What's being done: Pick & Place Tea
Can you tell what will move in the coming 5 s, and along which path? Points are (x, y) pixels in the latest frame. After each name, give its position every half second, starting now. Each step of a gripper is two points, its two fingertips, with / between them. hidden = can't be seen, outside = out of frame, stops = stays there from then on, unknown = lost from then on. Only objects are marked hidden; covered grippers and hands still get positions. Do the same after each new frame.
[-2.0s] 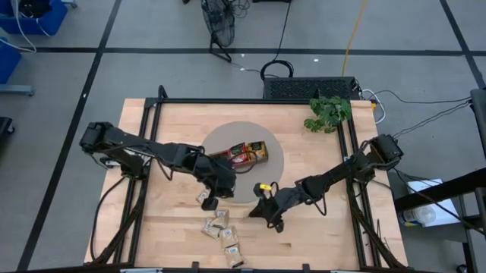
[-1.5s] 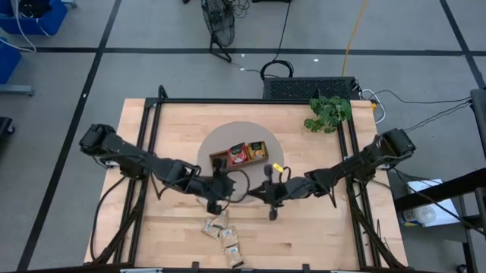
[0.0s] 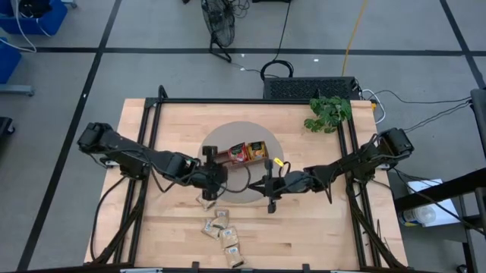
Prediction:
robot's left gripper: (225, 170)/(225, 170) (216, 155)/(216, 155) (217, 157)/(217, 157) (216, 153)/(216, 153) (216, 152)/(216, 153) (215, 148)/(216, 151) (212, 165)/(213, 169) (210, 174)/(211, 179) stops
robot's right gripper: (246, 185)/(246, 185) (247, 185)/(247, 185) (246, 185)/(246, 185) (246, 185)/(246, 185) (246, 185)/(246, 185) (247, 185)/(247, 185) (252, 191)/(252, 191) (238, 213)/(233, 205) (229, 217)/(222, 210) (225, 214)/(219, 208) (222, 211)/(222, 210)

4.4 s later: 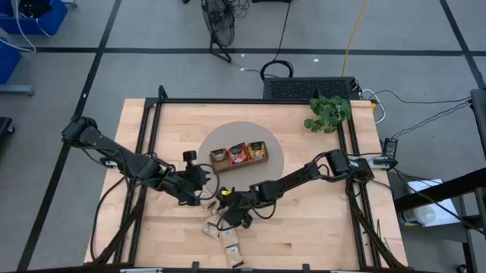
beige tea packet: (234, 256) (234, 256) (234, 256) (234, 256) (234, 256) (231, 243) (229, 226) (229, 225) hidden hidden (256, 223)
beige tea packet: (229, 237) (229, 237) (229, 237) (229, 237) (229, 237) hidden (238, 200) stops
beige tea packet: (212, 229) (211, 230) (211, 230) (211, 230) (211, 230) (209, 229) (200, 225) stops
robot's left gripper: (212, 173)/(212, 178) (212, 172)/(213, 177) (212, 172)/(213, 177) (212, 173)/(212, 178) (213, 170)/(214, 175) (214, 170)/(215, 175) (214, 170)/(215, 175) (214, 171)/(215, 176) (214, 171)/(215, 176) (214, 172)/(215, 176) (235, 187)/(235, 193)
robot's right gripper: (226, 214)/(220, 208) (223, 211)/(222, 210) (220, 217)/(219, 216) (239, 251)/(232, 247) (229, 254)/(229, 254) (232, 233)/(232, 233) (226, 224)/(226, 223) (231, 221)/(225, 212) (232, 215)/(232, 214) (236, 240)/(236, 240) (257, 224)/(257, 224)

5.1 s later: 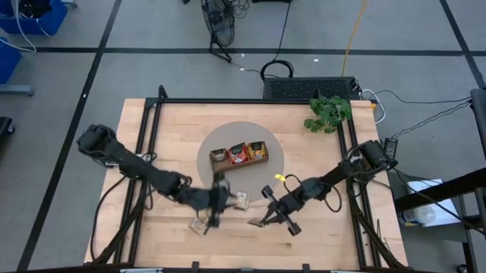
beige tea packet: (256, 223) (258, 227) (257, 224) (257, 223) (250, 209) (240, 188) (229, 167) (222, 155) stops
robot's left gripper: (239, 196)/(238, 202) (246, 220)/(245, 227) (252, 223)/(250, 231) (255, 219)/(253, 227) (255, 219)/(254, 224) (244, 218)/(244, 218) (228, 166)/(228, 166) (219, 154)/(219, 154) stops

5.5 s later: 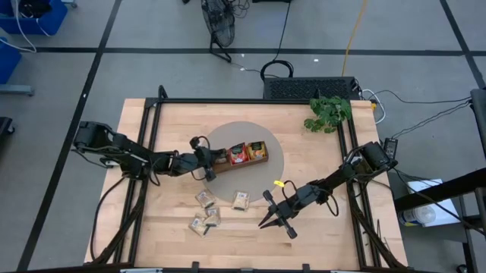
robot's left gripper: (220, 151)/(221, 155) (219, 148)/(222, 154) (228, 157)/(228, 157) (226, 162)/(226, 162) (223, 161)/(223, 161) (221, 162)/(221, 162) (220, 163)/(220, 164) (234, 166)/(234, 167) (233, 181)/(233, 182) (231, 180)/(231, 181) (230, 173)/(230, 175)
robot's right gripper: (258, 228)/(258, 227) (258, 228)/(258, 227) (258, 228)/(258, 227) (260, 231)/(259, 230) (260, 231)/(259, 230) (260, 231)/(259, 230) (260, 232)/(259, 231) (253, 226)/(251, 221) (244, 212)/(239, 201) (244, 205)/(239, 195) (248, 205)/(244, 198)

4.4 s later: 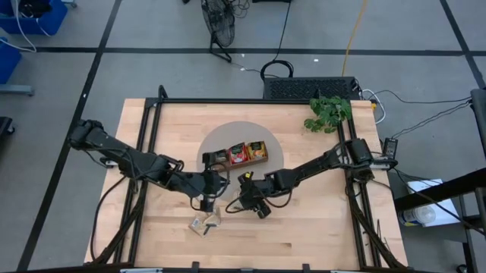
beige tea packet: (241, 201) hidden hidden (256, 236) (264, 236) (264, 235) (264, 234) (263, 234) (260, 231) (254, 229) (243, 188)
robot's left gripper: (231, 181)/(231, 183) (231, 174)/(231, 176) (229, 175)/(229, 177) (230, 185)/(230, 188) (252, 226)/(251, 228) (257, 227)/(254, 232) (260, 229)/(255, 240) (260, 230)/(257, 237) (260, 229)/(260, 230) (251, 231)/(251, 232) (242, 189)/(242, 189)
robot's right gripper: (244, 206)/(239, 196) (247, 206)/(242, 198) (244, 206)/(244, 205) (254, 242)/(254, 242) (268, 240)/(268, 240) (267, 240)/(267, 240) (266, 239)/(266, 239) (264, 238)/(264, 238) (262, 234)/(262, 234) (262, 235)/(261, 234) (263, 236)/(257, 230)

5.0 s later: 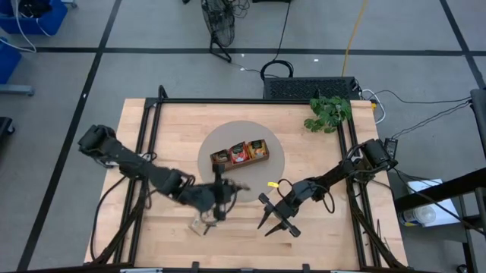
beige tea packet: (243, 188) (224, 168) (222, 158) (226, 159) (223, 157) (221, 156) (221, 157) (222, 157) hidden hidden hidden
robot's left gripper: (242, 189)/(242, 189) (225, 166)/(225, 166) (219, 158)/(219, 158) (225, 159)/(225, 159) (220, 156)/(220, 156) (218, 153)/(218, 153) (218, 156)/(219, 158) (225, 156)/(228, 161) (230, 170)/(230, 170) (224, 163)/(224, 163) (220, 163)/(220, 163)
robot's right gripper: (263, 236)/(257, 230) (269, 237)/(263, 231) (275, 230)/(269, 224) stops

